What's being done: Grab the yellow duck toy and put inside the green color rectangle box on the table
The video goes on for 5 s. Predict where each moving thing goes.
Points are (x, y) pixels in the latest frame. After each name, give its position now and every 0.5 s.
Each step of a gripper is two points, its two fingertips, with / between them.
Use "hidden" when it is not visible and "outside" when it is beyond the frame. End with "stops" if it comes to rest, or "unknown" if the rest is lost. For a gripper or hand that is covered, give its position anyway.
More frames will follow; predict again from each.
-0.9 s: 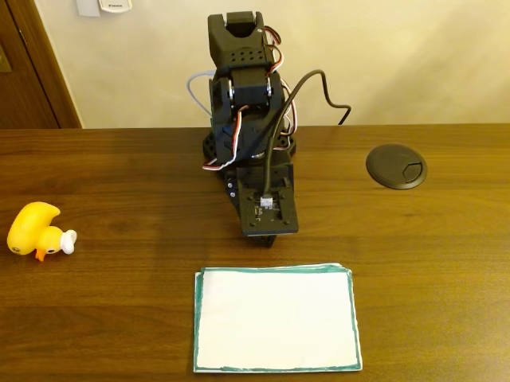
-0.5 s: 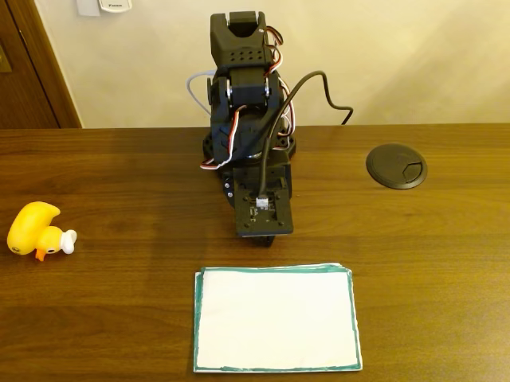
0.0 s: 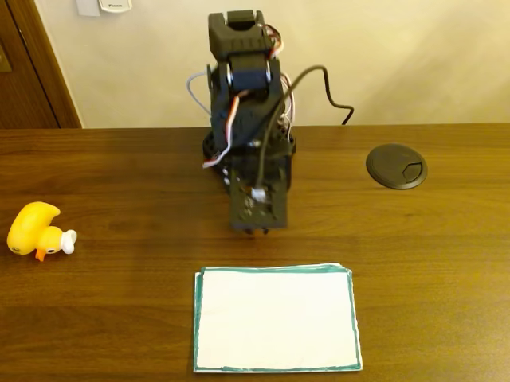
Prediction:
yellow rubber duck: (40, 231) (40, 231) (40, 231) (40, 231) (40, 231) (52, 243) (230, 271) (294, 289) stops
gripper: (263, 233)/(256, 233) (207, 210)/(152, 204) (104, 196)/(38, 167) (52, 239)/(8, 204) (48, 258)/(20, 224) (49, 249)/(46, 243) (195, 265)/(186, 263) (303, 295)/(295, 294) (333, 276)/(270, 276) (260, 220)/(259, 220) (261, 234)/(261, 234)

